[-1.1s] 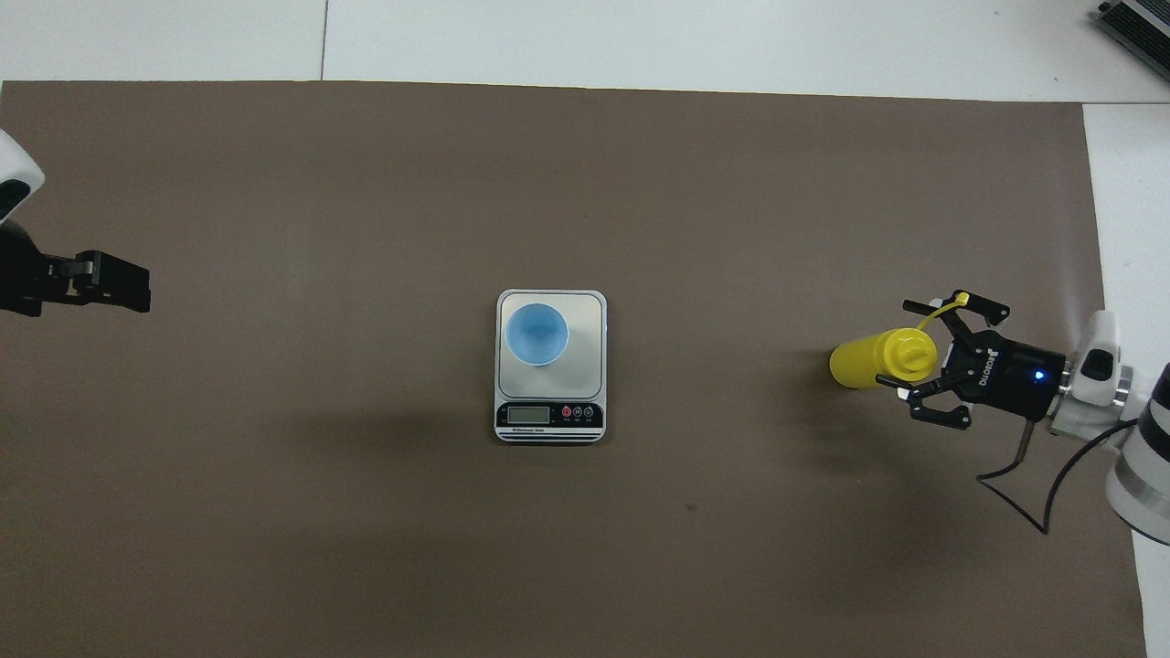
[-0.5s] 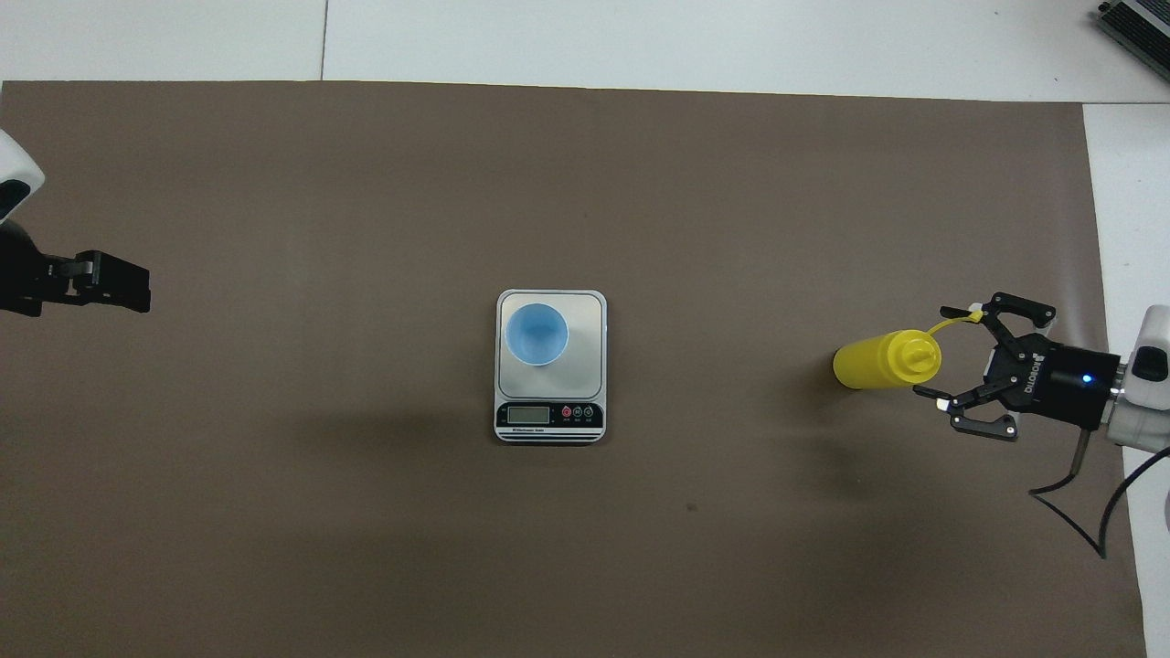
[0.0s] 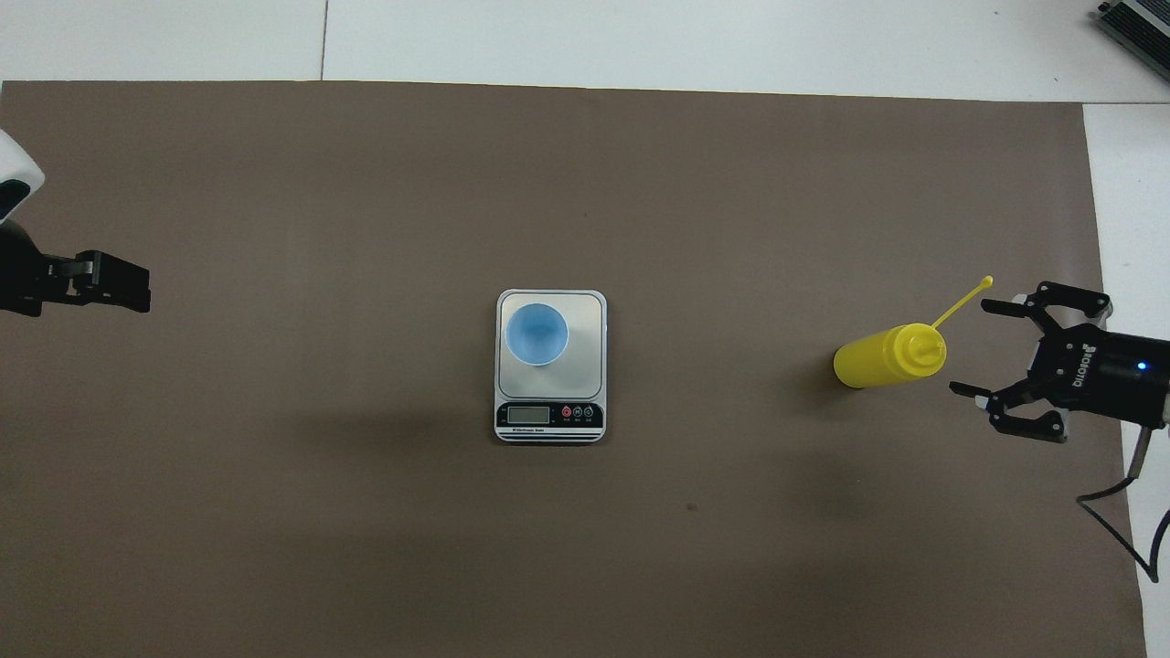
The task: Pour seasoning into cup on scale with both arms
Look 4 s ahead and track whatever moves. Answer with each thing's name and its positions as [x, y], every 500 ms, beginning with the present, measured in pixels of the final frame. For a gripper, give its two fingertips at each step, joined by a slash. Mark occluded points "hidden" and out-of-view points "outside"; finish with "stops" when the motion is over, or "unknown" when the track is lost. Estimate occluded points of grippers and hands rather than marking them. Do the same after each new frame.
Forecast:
robot's right gripper: [981, 306]/[952, 382] [1002, 302]/[967, 375] [1038, 308]/[979, 360] [1057, 294]/[969, 318] [1078, 267]/[975, 274] [1071, 284]/[964, 280] [1064, 293]/[960, 283] [1071, 307]/[966, 296] [1094, 316]/[989, 302]

